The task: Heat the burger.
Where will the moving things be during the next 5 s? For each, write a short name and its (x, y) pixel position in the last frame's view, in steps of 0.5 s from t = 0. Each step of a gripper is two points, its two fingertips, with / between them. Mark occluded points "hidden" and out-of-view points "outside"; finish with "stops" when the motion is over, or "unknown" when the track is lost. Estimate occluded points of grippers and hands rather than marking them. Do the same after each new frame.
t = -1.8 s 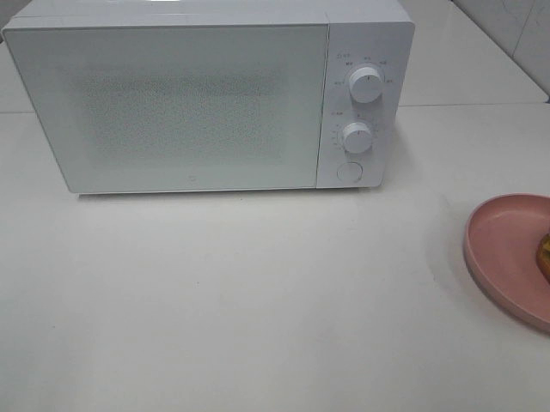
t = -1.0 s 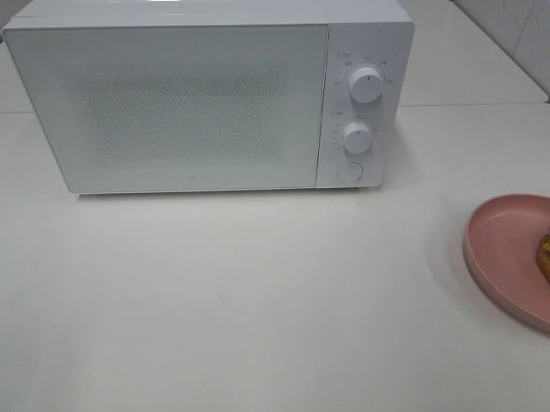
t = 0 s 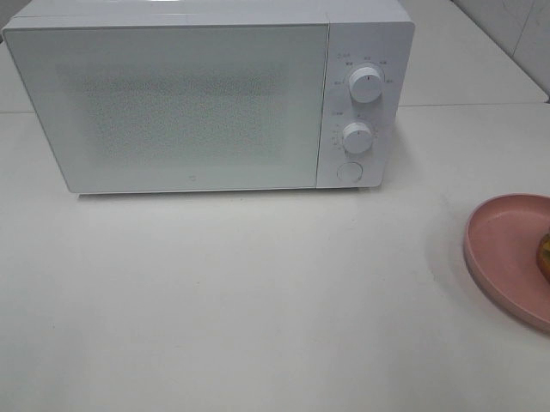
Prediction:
black robot gripper: outside outside (531, 90)/(541, 90) (483, 109)/(493, 110) (435, 128)/(445, 130) (387, 148)/(397, 149) (394, 164)/(400, 168) (397, 171)/(398, 179) (387, 178)/(387, 186) (375, 186)/(375, 193) (364, 180)/(364, 188)

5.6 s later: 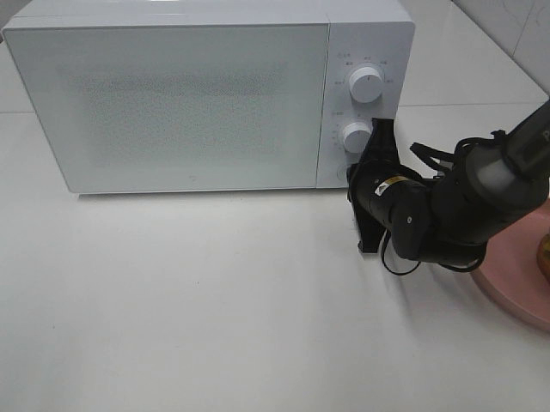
white microwave door: (175, 110) (175, 110) (175, 110) (175, 110) (175, 110) (165, 144) (123, 176) (116, 179) stops
black robot gripper: (352, 170)/(352, 177) (348, 172)/(348, 178) (347, 167)/(347, 174) (348, 165)/(348, 172) (345, 167)/(345, 174) (343, 167)/(343, 174) (344, 167)/(344, 174) (348, 166)/(348, 173) (350, 177)/(352, 184) (349, 202)/(355, 209) (368, 261)/(387, 260)

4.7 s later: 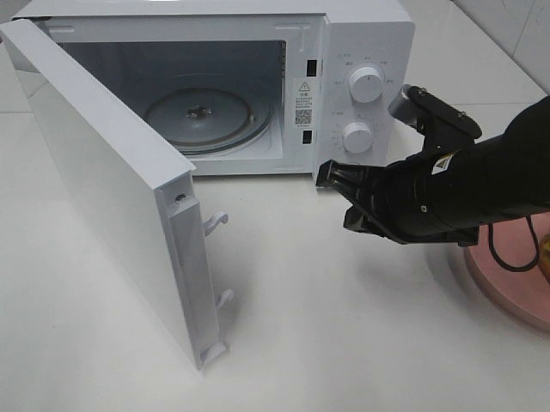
black robot gripper: (347, 220)/(355, 226) (382, 288)/(408, 283) (418, 288)/(450, 276) (468, 271)/(514, 253) (456, 277)/(546, 249) (453, 287)/(527, 269) (461, 289)/(516, 276) (480, 278)/(498, 271) (485, 280)/(500, 273) (492, 286)/(505, 277) (494, 287)/(507, 278)

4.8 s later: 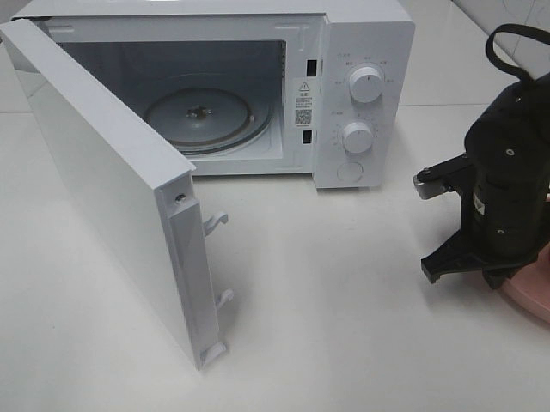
pink plate: (548, 261) (548, 256) (548, 241) (548, 256) (546, 268) (517, 267) (476, 256) (426, 223) (383, 216) (361, 221) (330, 237)
burger: hidden (548, 228) hidden hidden hidden (543, 230) (503, 216) (443, 183) (388, 175) (358, 179) (318, 191)
black robot gripper: (493, 288)/(507, 279) (495, 286)/(508, 276) (500, 284)/(516, 274) (531, 305)/(541, 294) (536, 318)/(544, 305) (519, 315)/(524, 301) (493, 299)/(497, 285) (457, 266)/(461, 251) (427, 261)/(431, 246) (411, 264)/(414, 249) (388, 275)/(393, 259)

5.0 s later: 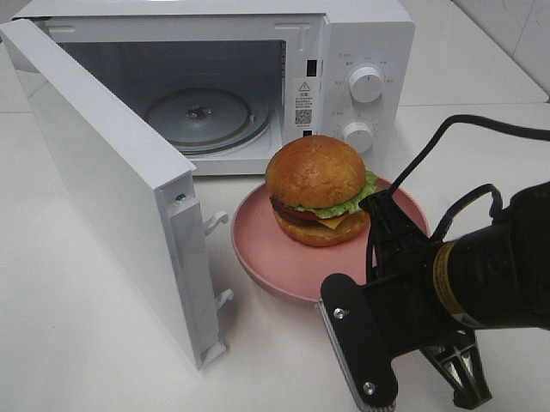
pink plate: (330, 237) (329, 239) (317, 250) (305, 239) (294, 205) (283, 194) (264, 186) (237, 177) (225, 155) (216, 142) (211, 136)
burger: (318, 191) (315, 194) (301, 205) (291, 193) (283, 159) (271, 148) (252, 144) (222, 137) (207, 122) (196, 112) (199, 105)
black robot gripper: (388, 275)/(393, 259) (394, 270)/(399, 255) (386, 280)/(390, 266) (375, 266)/(379, 251) (363, 229)/(368, 214) (351, 218)/(356, 204) (322, 212)/(326, 198) (284, 203)/(287, 190) (263, 180)/(266, 168) (247, 167)/(249, 154) (235, 160)/(237, 149)

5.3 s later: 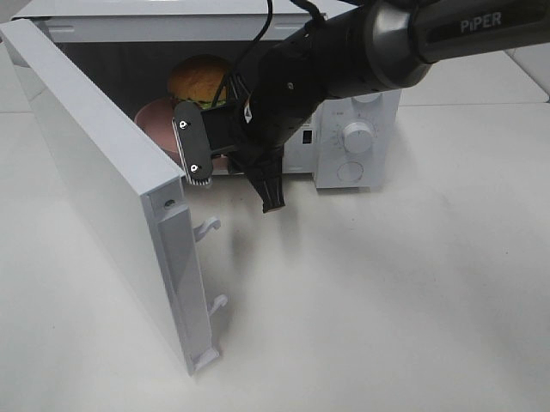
black robot gripper: (228, 152)/(229, 141) (225, 147)/(227, 136) (226, 150)/(227, 130) (231, 155)/(233, 120) (240, 160)/(241, 107) (249, 165)/(249, 95) (295, 177)/(303, 118) (365, 195)/(386, 164) (435, 213)/(470, 210) (507, 282)/(523, 280) (548, 330)/(548, 326)

